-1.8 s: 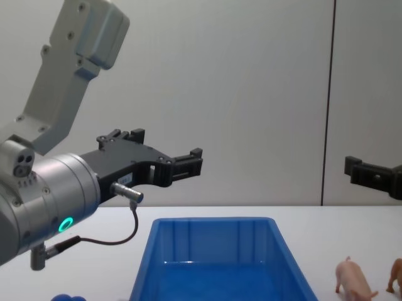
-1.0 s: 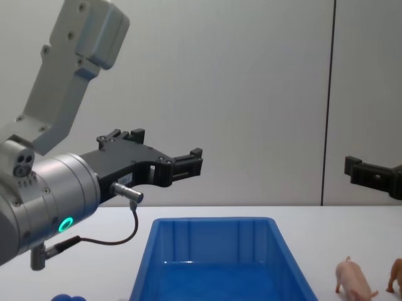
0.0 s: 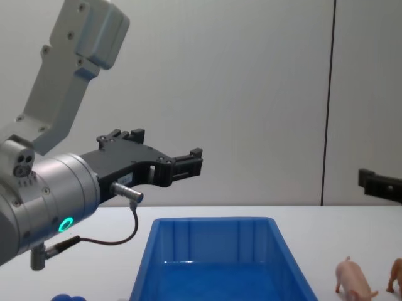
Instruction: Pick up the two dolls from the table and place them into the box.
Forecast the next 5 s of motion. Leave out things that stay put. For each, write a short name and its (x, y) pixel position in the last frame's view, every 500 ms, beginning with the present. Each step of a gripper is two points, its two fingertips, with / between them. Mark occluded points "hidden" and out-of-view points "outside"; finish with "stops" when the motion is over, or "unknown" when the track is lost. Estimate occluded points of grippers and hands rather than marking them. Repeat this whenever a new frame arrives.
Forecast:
brown toy lion: (398, 277) (398, 277) (398, 277) (398, 277) (392, 259) (385, 235) (367, 223) (304, 256) (247, 286) (229, 298) (229, 298)
robot's right gripper: (360, 177)/outside (377, 215)/outside (386, 260)/outside (393, 287)/outside (401, 287)/outside (398, 256)/outside (361, 217)/(384, 210) (288, 203)/(309, 197) (236, 211)/(271, 200) (242, 218)/(292, 204) (292, 224)/(344, 211)

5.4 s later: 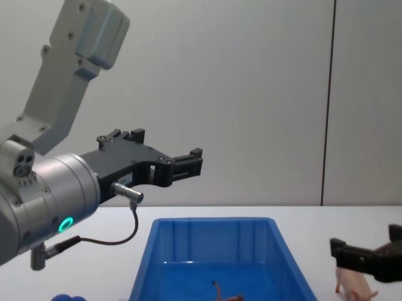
pink toy pig: (354, 282) (354, 282) (354, 282) (350, 281) (344, 271) (326, 261) (281, 268) (235, 275) (225, 276) stops
robot's left gripper: (140, 135)/(194, 155) (140, 135)/(194, 155) (140, 135)/(194, 155) (140, 135)/(194, 155) (140, 135)/(194, 155) (140, 135)/(194, 155) (140, 135)/(194, 155) (140, 135)/(194, 155) (140, 135)/(194, 155) (140, 135)/(194, 155) (129, 144)/(182, 164)
robot's right gripper: (332, 247)/(387, 233) (345, 282)/(400, 267) outside/(385, 287) (334, 300)/(365, 291) (345, 293)/(363, 287) (337, 256)/(354, 251) (284, 211)/(300, 206) (230, 195)/(265, 185) (250, 194)/(299, 181) (297, 197)/(349, 187) (315, 198)/(368, 189)

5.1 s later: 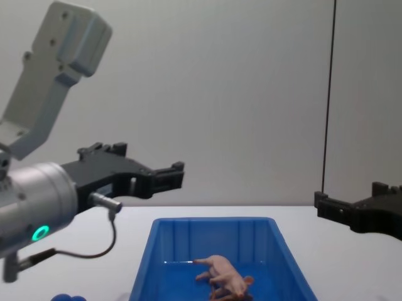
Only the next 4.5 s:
blue rounded toy: (68, 299) (68, 299) (68, 299) (68, 299) (66, 299) (66, 294) (71, 282) (111, 238) (177, 208) (182, 260)
robot's left gripper: (122, 149)/(176, 168) (76, 190)/(131, 207) (41, 237)/(96, 254) (30, 278)/(82, 296) outside (49, 296)/outside (59, 274)/(71, 278) (101, 228)/(108, 231) (170, 176)/(183, 181) (201, 150)/(237, 166)

